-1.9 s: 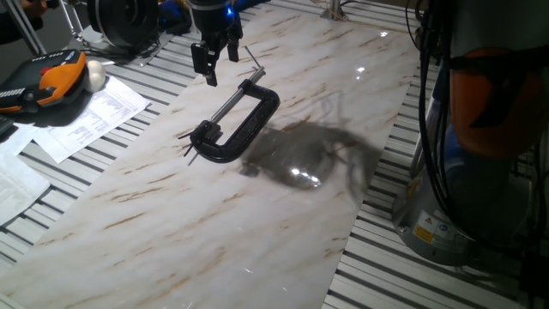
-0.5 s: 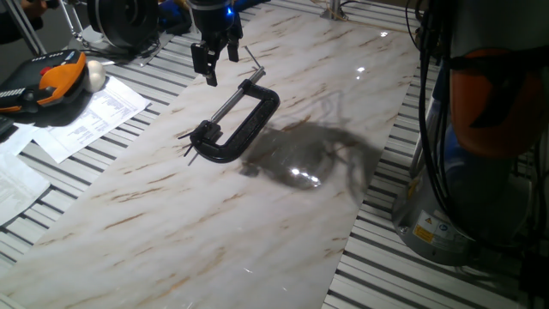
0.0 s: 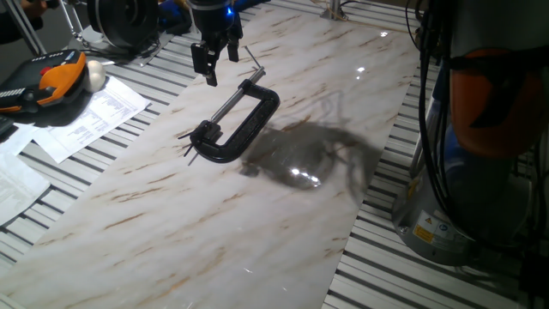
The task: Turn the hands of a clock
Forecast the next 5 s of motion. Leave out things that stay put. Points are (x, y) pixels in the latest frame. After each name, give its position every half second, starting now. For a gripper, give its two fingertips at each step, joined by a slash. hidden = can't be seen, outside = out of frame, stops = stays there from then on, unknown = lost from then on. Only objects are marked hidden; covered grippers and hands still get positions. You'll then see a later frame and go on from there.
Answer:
gripper: (213, 84)/(234, 62) (216, 83)/(231, 66) (220, 82)/(227, 73) (220, 86)/(220, 86) (217, 102)/(217, 102) (213, 113)/(213, 113) (208, 121)/(208, 121) (209, 129)/(209, 129) stops

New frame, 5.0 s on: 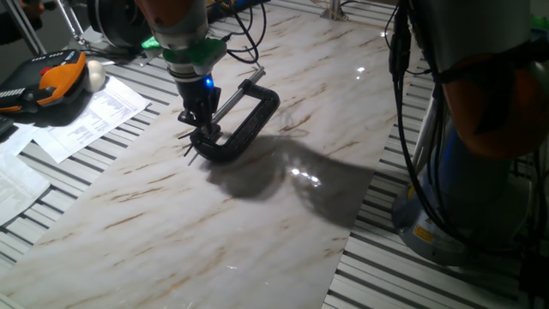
gripper: (207, 132)/(207, 132) (207, 132)/(207, 132) (205, 140)/(205, 140) (197, 148)/(197, 148) (192, 152)/(192, 152) (192, 154)/(192, 154) (192, 155)/(192, 155) (190, 156)/(190, 156) (186, 155)/(186, 155) stops

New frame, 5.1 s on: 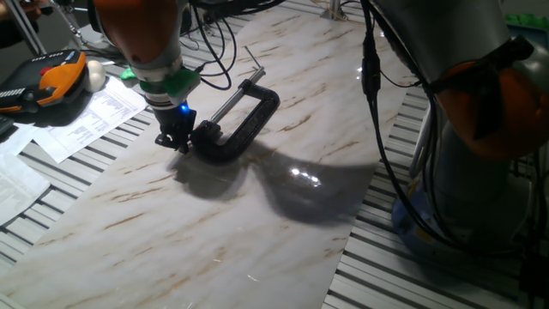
gripper: (183, 150)/(183, 150) (179, 151)/(179, 151) (177, 148)/(177, 148) (177, 147)/(177, 147) (177, 147)/(177, 147) (177, 147)/(177, 147) (177, 147)/(177, 147) (176, 148)/(176, 148) (173, 149)/(173, 149) (172, 147)/(172, 147) (171, 142)/(171, 142)

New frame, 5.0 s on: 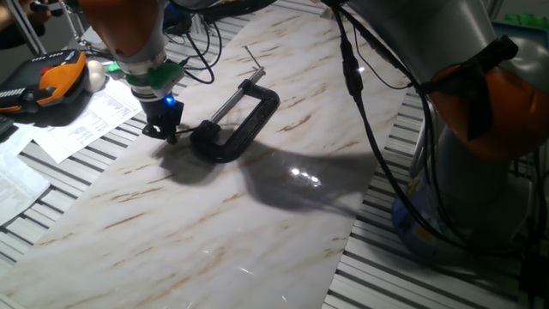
gripper: (171, 142)/(171, 142) (171, 139)/(171, 139) (171, 136)/(171, 136) (172, 134)/(172, 134) (171, 129)/(171, 129) (170, 128)/(170, 128) (171, 123)/(171, 123) (172, 122)/(172, 122) stops

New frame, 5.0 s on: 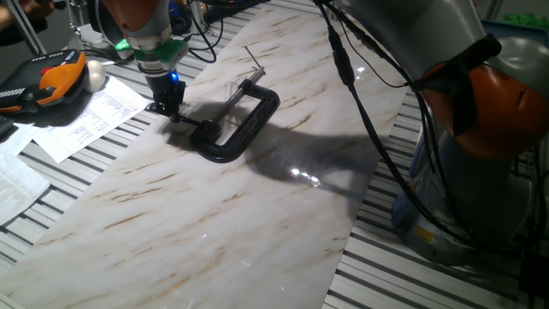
gripper: (175, 120)/(175, 120) (170, 120)/(170, 120) (167, 113)/(167, 113) (165, 108)/(165, 108) (162, 102)/(162, 102) (169, 95)/(169, 95) (173, 92)/(173, 92) (173, 92)/(173, 92) (174, 93)/(174, 93) (182, 96)/(182, 96) (197, 91)/(197, 91)

